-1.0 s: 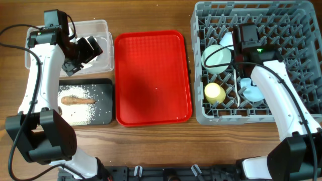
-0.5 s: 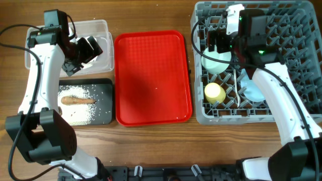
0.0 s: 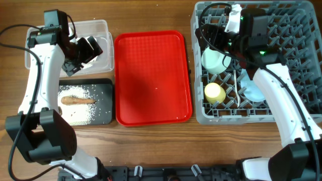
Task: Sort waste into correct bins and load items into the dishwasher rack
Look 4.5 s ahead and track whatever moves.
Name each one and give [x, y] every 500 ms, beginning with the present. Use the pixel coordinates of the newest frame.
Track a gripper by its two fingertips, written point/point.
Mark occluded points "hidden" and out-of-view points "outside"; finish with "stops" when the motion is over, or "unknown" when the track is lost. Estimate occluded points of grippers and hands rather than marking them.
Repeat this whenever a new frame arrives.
robot's left gripper: [81, 67]/[101, 53] [81, 67]/[101, 53] [81, 68]/[101, 53] [81, 68]/[101, 53] [82, 67]/[102, 53] [109, 59]/[138, 56] [99, 93]/[122, 95] [88, 96]/[114, 97] [78, 97]/[104, 95] [78, 97]/[104, 95]
robot's right gripper: [197, 31]/[218, 35] [222, 55]/[254, 41] [220, 95]/[247, 87] [222, 95]/[248, 90] stops

